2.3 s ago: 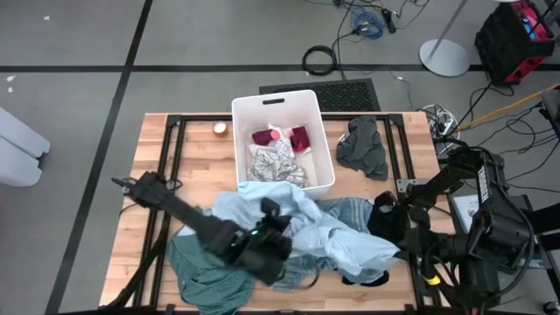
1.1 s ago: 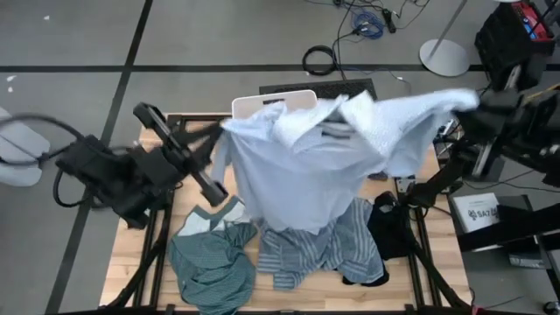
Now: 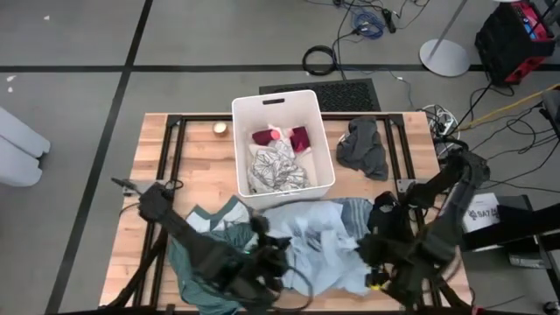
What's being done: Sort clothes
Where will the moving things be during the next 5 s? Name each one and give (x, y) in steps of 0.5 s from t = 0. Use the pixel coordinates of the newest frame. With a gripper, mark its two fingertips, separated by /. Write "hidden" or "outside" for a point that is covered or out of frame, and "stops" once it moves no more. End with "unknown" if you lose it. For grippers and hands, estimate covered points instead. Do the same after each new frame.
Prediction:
robot's left gripper: (292, 238)/(292, 238) (293, 235)/(293, 235) (276, 224)/(276, 224) (284, 240)/(284, 240) (284, 240)/(284, 241) (294, 245)/(294, 246) (309, 228)/(309, 229) (314, 220)/(312, 230) (310, 210)/(307, 220) (303, 221)/(302, 226) (310, 224)/(310, 224)
robot's right gripper: (348, 244)/(348, 244) (331, 230)/(331, 230) (323, 226)/(323, 224) (320, 225)/(319, 212) (320, 223)/(320, 223) (315, 230)/(315, 230) (327, 231)/(327, 231) (322, 230)/(322, 230) (323, 233)/(323, 233) (322, 234)/(322, 234) (315, 235)/(315, 235)

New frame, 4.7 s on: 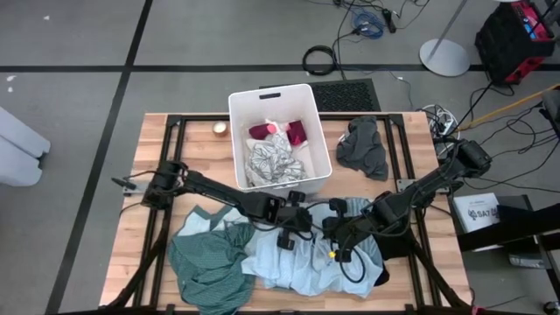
light blue shirt: (315, 249) (313, 248) (313, 248) (313, 248) (312, 246) (311, 244) (311, 242) (310, 240) (304, 228) (284, 173) (267, 105)
robot's left gripper: (305, 222)/(304, 223) (311, 230)/(311, 231) (314, 242)/(314, 243) (320, 228)/(318, 242) (321, 214)/(321, 228) (322, 215)/(322, 229) (320, 217)/(321, 223) (319, 216)/(319, 219) (312, 206)/(312, 208) (281, 144)/(282, 147) (257, 68)/(259, 70)
robot's right gripper: (320, 235)/(320, 235) (310, 238)/(310, 238) (311, 236)/(311, 236) (310, 234)/(310, 234) (308, 229)/(308, 229) (303, 229)/(303, 229) (306, 229)/(306, 228) (320, 236)/(320, 232) (338, 235)/(338, 230) stops

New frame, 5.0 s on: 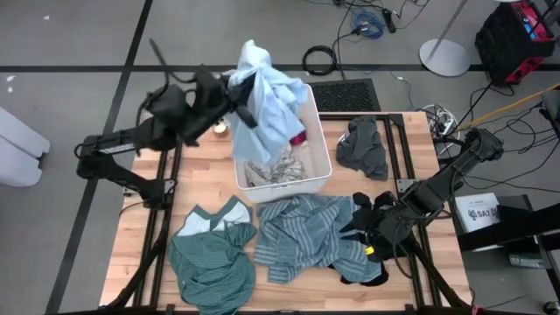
light blue shirt: (267, 105) (270, 120) (271, 148) (272, 153) (273, 155) (274, 156) stops
robot's left gripper: (257, 68)/(259, 70) (273, 79)/(275, 80) (291, 119)/(292, 121) (286, 136)/(287, 138) (287, 141)/(288, 143) (288, 142)/(291, 148) (291, 122)/(296, 133) (270, 138)/(274, 150) (272, 194)/(273, 210) (281, 238)/(282, 254) (282, 239)/(283, 254)
robot's right gripper: (341, 238)/(340, 233) (339, 236)/(339, 231) (339, 236)/(339, 231) (339, 236)/(339, 231) (339, 236)/(339, 231) (340, 236)/(339, 231) (340, 236)/(339, 231) (339, 237)/(338, 232) (334, 243)/(333, 238) (315, 278)/(313, 273) (303, 287)/(299, 280)

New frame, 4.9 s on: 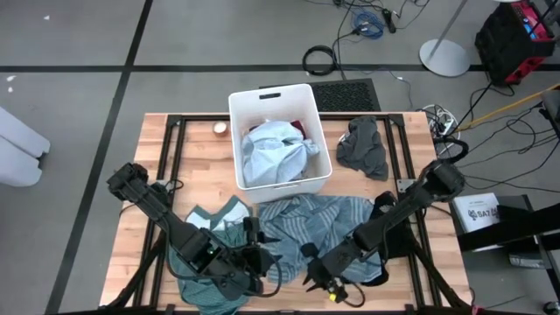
robot's left gripper: (282, 239)/(283, 255) (283, 238)/(283, 253) (283, 237)/(283, 252) (283, 237)/(283, 252) (288, 247)/(288, 263) (305, 243)/(305, 258) (309, 274)/(306, 292) (315, 229)/(318, 243) (302, 219)/(306, 232) (301, 206)/(306, 215) (307, 227)/(307, 227)
robot's right gripper: (306, 290)/(303, 285) (296, 276)/(290, 263) (296, 260)/(296, 259) (307, 266)/(307, 266) (339, 257)/(339, 257) (337, 237)/(337, 237) (334, 198)/(334, 198) (327, 189)/(327, 189) (330, 183)/(330, 183) (327, 199)/(327, 199) (338, 197)/(338, 196)

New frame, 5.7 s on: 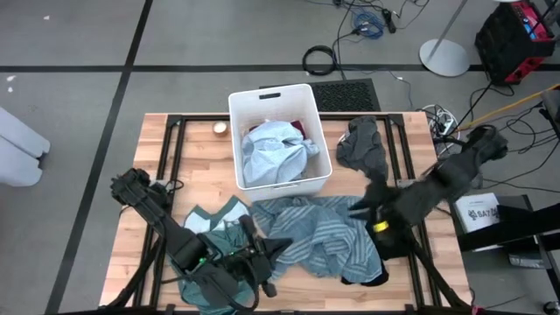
blue striped towel: (319, 234) (319, 234) (319, 234) (322, 235) (334, 235) (348, 226) (330, 240) (335, 255) stops
robot's left gripper: (293, 239)/(293, 239) (295, 241)/(295, 241) (298, 240)/(299, 240) (297, 242)/(297, 243) (291, 243)/(291, 244) (285, 246)/(285, 246) (282, 240)/(282, 241) (283, 240)/(283, 241) (287, 231)/(287, 232) (303, 227)/(303, 228) (308, 229)/(308, 230)
robot's right gripper: (350, 218)/(349, 212) (334, 246)/(332, 235) (323, 235)/(322, 227) (325, 223)/(325, 223) (366, 183)/(366, 183) (389, 152)/(389, 152) (367, 247)/(367, 247) (381, 294)/(381, 294) (377, 278)/(376, 270) (365, 225)/(367, 216) (361, 223)/(365, 216)

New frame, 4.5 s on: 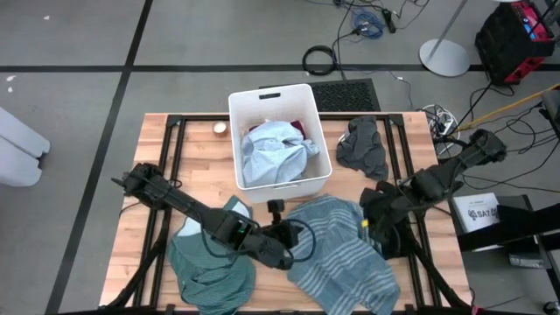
blue striped towel: (338, 256) (338, 256) (338, 255) (341, 252) (343, 254) (343, 261) (343, 261) (343, 261) (340, 257) (325, 226) (329, 198)
robot's left gripper: (303, 227)/(303, 228) (308, 229)/(308, 230) (312, 225)/(312, 225) (316, 225)/(316, 225) (316, 227)/(316, 228) (313, 219)/(313, 221) (316, 211)/(315, 228) (311, 214)/(311, 230) (314, 210)/(314, 210) (299, 175)/(299, 175) (267, 133)/(267, 133)
robot's right gripper: (365, 225)/(367, 216) (361, 223)/(365, 216) (356, 222)/(356, 222) (362, 207)/(362, 207) (388, 232)/(388, 232) (403, 261)/(403, 261) (404, 263)/(404, 263) (403, 262)/(403, 262) (387, 261)/(387, 261) (363, 211)/(363, 211) (390, 159)/(390, 159)

